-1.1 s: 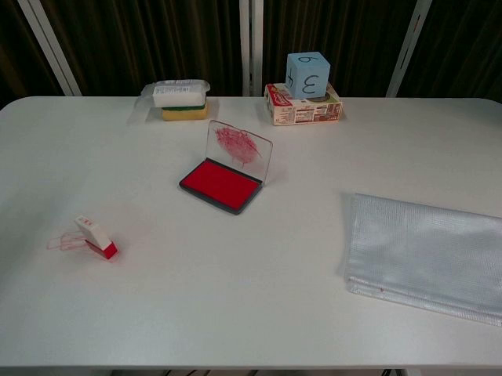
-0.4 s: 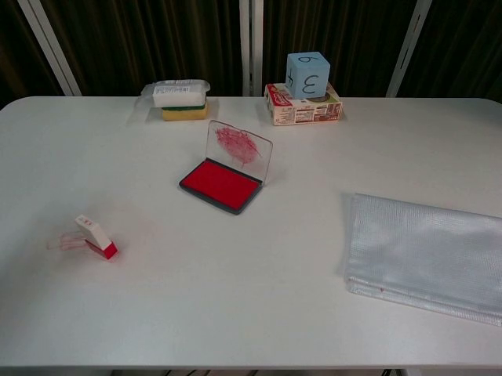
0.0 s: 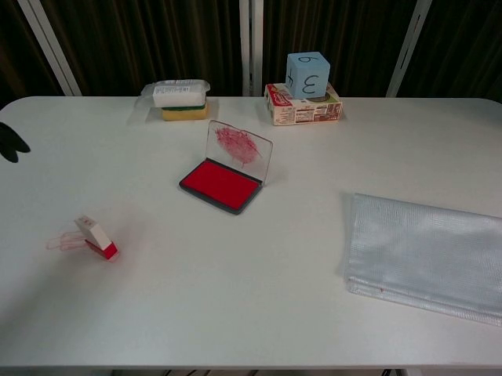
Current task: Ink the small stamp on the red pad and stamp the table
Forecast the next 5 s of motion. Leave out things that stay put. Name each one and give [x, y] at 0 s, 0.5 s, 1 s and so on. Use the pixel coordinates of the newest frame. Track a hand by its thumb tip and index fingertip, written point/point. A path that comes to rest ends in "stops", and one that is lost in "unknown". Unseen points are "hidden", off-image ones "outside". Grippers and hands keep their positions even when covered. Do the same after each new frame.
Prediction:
small white and red stamp: [96, 237] [96, 237] [96, 237] [97, 237] [97, 236] [97, 233] [104, 209] [156, 168] [221, 159] [232, 169] [227, 175]
silver and black robot hand: [0, 215]/[28, 150] [53, 251]/[107, 196] [72, 252]/[101, 221] [83, 245]/[103, 223] [95, 240]/[107, 225] [96, 239]/[104, 226] [105, 214]/[111, 201] [159, 171]/[163, 157] [226, 160]/[231, 148] [237, 171]/[243, 159] [232, 181]/[236, 168]

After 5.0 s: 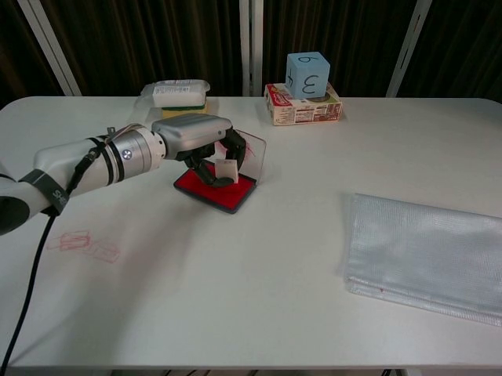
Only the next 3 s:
small white and red stamp: [227, 175] [208, 138] [84, 181] [49, 219] [53, 229] stops
silver and black robot hand: [232, 181]/[236, 168] [213, 141]/[217, 128] [89, 185]/[93, 171] [54, 223]/[57, 209] [57, 235]/[60, 220] [57, 237]/[64, 218] [56, 233]/[68, 209]

